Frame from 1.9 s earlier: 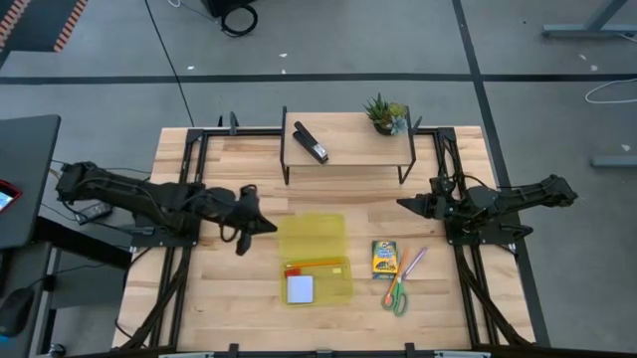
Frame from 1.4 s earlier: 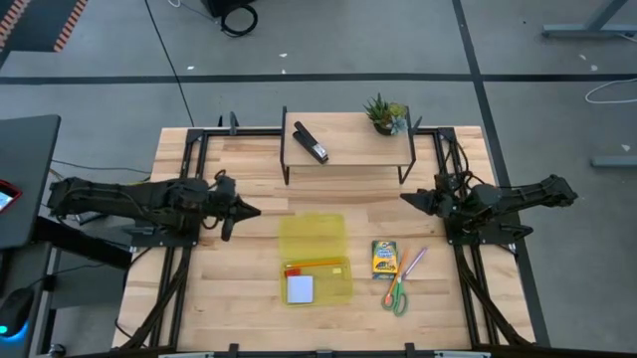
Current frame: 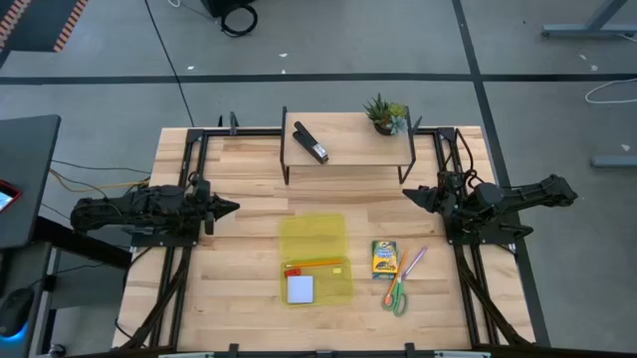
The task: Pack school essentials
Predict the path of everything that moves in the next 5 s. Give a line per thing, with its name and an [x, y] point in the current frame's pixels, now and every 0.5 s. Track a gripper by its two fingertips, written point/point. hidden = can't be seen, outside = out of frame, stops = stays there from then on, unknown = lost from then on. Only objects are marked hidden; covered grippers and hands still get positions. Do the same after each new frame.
robot's left gripper: [240, 205]/[240, 205] [239, 199]/[239, 199] [237, 185]/[237, 185] [240, 193]/[240, 193] [239, 199]/[239, 199] [237, 203]/[238, 204] stops
robot's right gripper: [403, 192]/[402, 192] [404, 191]/[403, 190] [406, 189]/[405, 188] [402, 193]/[402, 193] [408, 210]/[409, 208] [397, 236]/[398, 228] [383, 249]/[381, 236] [378, 258]/[374, 245] [392, 264]/[386, 247] [406, 271]/[388, 254] [404, 267]/[383, 254]

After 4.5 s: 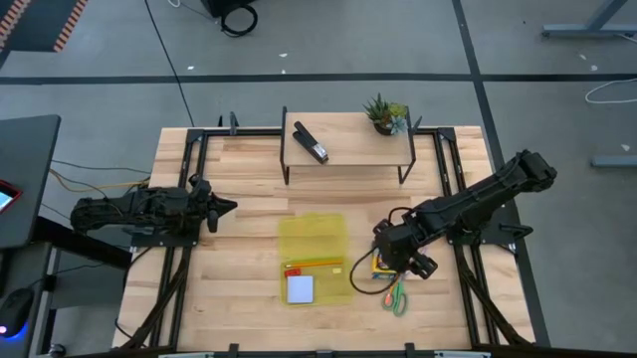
robot's right gripper: [406, 271]/[388, 254] [404, 267]/[383, 254] [404, 266]/[383, 255] [407, 266]/[387, 254] [407, 266]/[386, 255] [402, 272]/[381, 261] [391, 274]/[371, 254] [385, 266]/[365, 246] [393, 263]/[370, 248] [399, 258]/[376, 247] [398, 257]/[375, 248]

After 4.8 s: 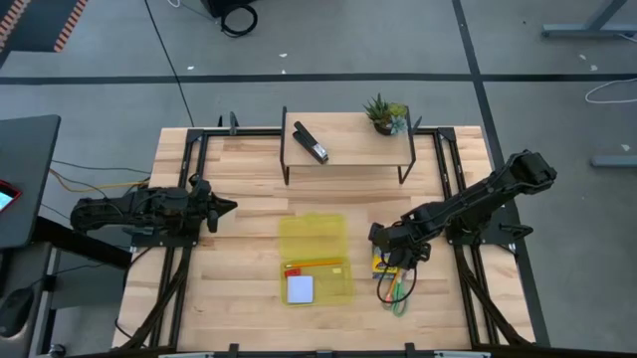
yellow crayon box: [384, 260] [384, 260] [384, 260] [383, 261] [381, 261] [377, 259] [366, 247] [367, 248] [368, 249] [371, 248] [375, 248]
robot's right gripper: [401, 256]/[378, 247] [400, 260]/[376, 252] [397, 262]/[374, 254] [393, 262]/[371, 250] [400, 268]/[377, 259] [386, 264]/[366, 250] [368, 254]/[357, 233] [369, 255]/[358, 233] [368, 256]/[357, 234] [370, 256]/[358, 234] [374, 258]/[361, 236]

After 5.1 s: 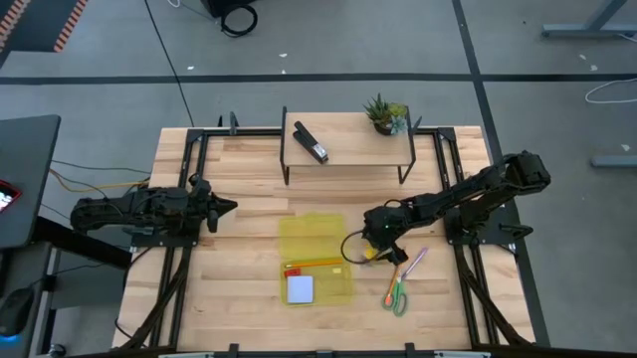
yellow crayon box: [375, 248] [378, 249] [378, 250] [378, 249] [374, 249] [370, 248] [363, 245] [354, 241] [348, 245] [345, 259] [338, 269]
robot's right gripper: [376, 259]/[364, 238] [379, 259]/[366, 237] [378, 259]/[366, 237] [377, 257]/[367, 240] [373, 255]/[367, 244] [372, 253]/[369, 248] [371, 251]/[369, 246] [358, 248]/[356, 242] [353, 252]/[351, 246] [349, 267]/[347, 261] [336, 281]/[334, 274]

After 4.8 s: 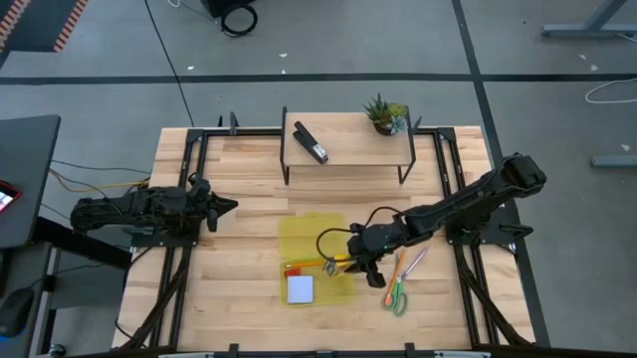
yellow crayon box: [342, 265] [332, 275] [322, 286] [329, 287] stops
robot's right gripper: [346, 273]/[344, 266] [325, 287]/[323, 280] [328, 295]/[327, 289] [334, 296]/[332, 290] [336, 296]/[334, 290] [336, 299]/[333, 290] [336, 300]/[333, 287] [339, 302]/[335, 288] [338, 300]/[334, 284] [337, 300]/[333, 280] [334, 296]/[329, 274]

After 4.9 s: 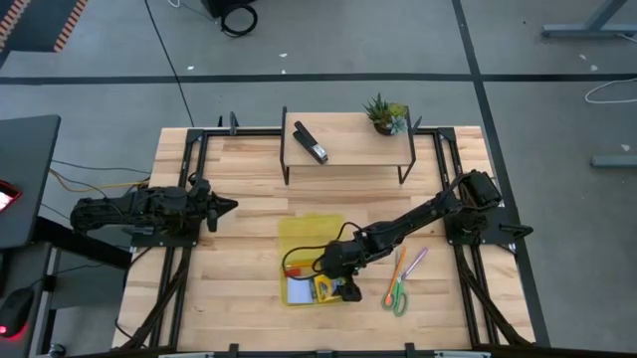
robot's right gripper: [334, 297]/[329, 276] [334, 287]/[330, 265] [334, 271]/[333, 248] [357, 253]/[358, 230] [403, 269]/[391, 248] [405, 279]/[391, 266] [406, 276]/[396, 267] [401, 274]/[395, 269] [403, 272]/[399, 269] [401, 271]/[400, 270] [396, 272]/[395, 271]

